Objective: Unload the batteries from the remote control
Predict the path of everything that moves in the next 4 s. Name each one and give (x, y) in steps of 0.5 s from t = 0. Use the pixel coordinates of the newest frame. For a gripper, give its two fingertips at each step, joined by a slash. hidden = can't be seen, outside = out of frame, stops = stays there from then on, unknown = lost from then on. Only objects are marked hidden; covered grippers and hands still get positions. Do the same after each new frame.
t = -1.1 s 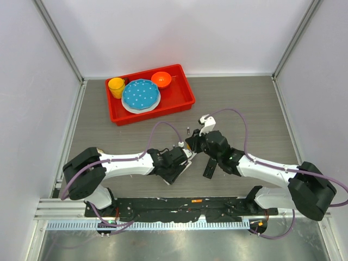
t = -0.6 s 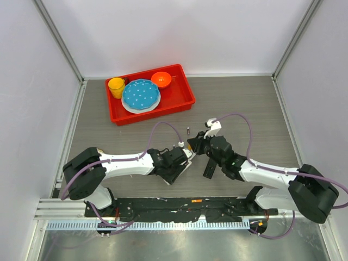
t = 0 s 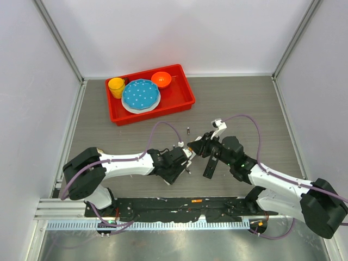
slim white remote control: (179, 171) (180, 171) (175, 144) (154, 148) (153, 154) stops
orange-handled screwdriver: (189, 152) (190, 152) (190, 149) (190, 155) (186, 158) (182, 161) (179, 160) (177, 160) (176, 159)
small dark battery: (188, 171) (196, 178) stops
small dark battery: (174, 148) (174, 148) (174, 148) (174, 148) (174, 148) (174, 148) (169, 143) (163, 136) (161, 134)
robot's left gripper: (169, 177)/(174, 181) (169, 176)/(174, 181) (170, 150)/(176, 153) (146, 157)/(152, 158) (141, 159)/(157, 161) (143, 149)/(160, 147) (151, 139)/(163, 138) (140, 140)/(151, 134) (120, 136)/(136, 129)
robot's right gripper: (188, 144)/(191, 143) (189, 144)/(191, 143) (193, 133)/(195, 133) (190, 141)/(193, 140) (185, 145)/(188, 145) (179, 148)/(182, 147) (173, 147)/(185, 146) (179, 136)/(194, 134) (207, 124)/(225, 125)

